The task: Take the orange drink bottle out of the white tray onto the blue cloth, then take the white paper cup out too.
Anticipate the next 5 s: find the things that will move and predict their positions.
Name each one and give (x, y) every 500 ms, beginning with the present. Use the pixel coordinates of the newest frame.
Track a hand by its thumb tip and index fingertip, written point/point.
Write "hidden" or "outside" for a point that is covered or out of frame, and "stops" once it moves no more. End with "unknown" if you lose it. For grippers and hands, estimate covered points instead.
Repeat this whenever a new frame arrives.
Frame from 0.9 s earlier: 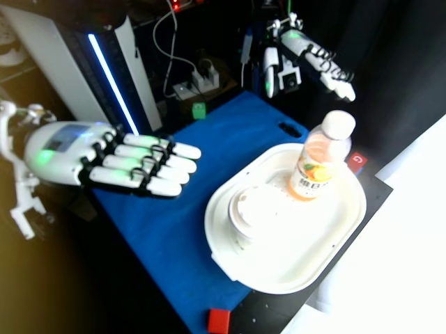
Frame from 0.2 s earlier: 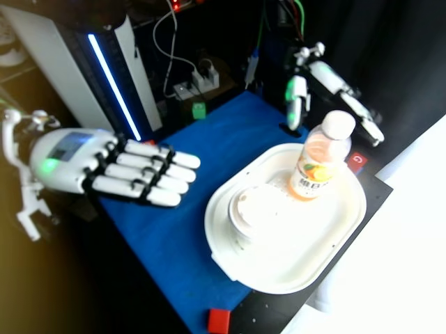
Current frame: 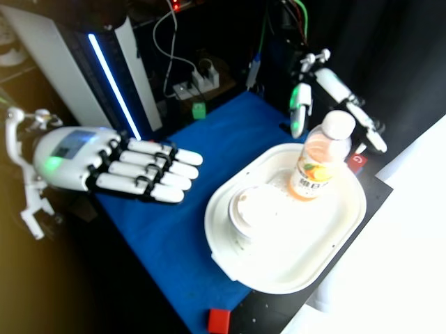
orange drink bottle: (320, 157) (316, 160) (300, 145) (260, 85) (247, 96) (254, 120) (258, 109) stops
left robot hand: (144, 160)/(201, 159) (141, 164)/(198, 164) (141, 166)/(197, 167) (141, 166)/(197, 167) (142, 165)/(199, 166) (142, 166)/(199, 167) (143, 166)/(199, 166) (178, 170)/(245, 152) (204, 188)/(273, 182) (230, 206)/(301, 211) (244, 217)/(310, 227)
right robot hand: (295, 136)/(384, 149) (284, 165)/(361, 187) (272, 154)/(333, 169) (240, 95)/(289, 110) (229, 103)/(276, 122) (235, 102)/(295, 134) (241, 89)/(317, 113) (272, 70)/(354, 70) (274, 72)/(354, 72) (277, 75)/(354, 73) (279, 76)/(354, 74)

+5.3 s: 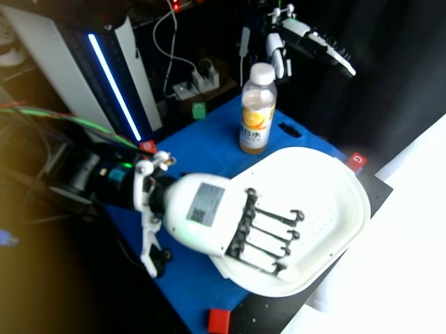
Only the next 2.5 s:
white paper cup: hidden (230, 193) (192, 148) (187, 159) (187, 168) (187, 168)
left robot hand: (242, 216)/(298, 226) (213, 167)/(270, 157) (174, 125)/(222, 111) (175, 141)/(222, 133) (176, 148)/(232, 132) (169, 139)/(222, 113)

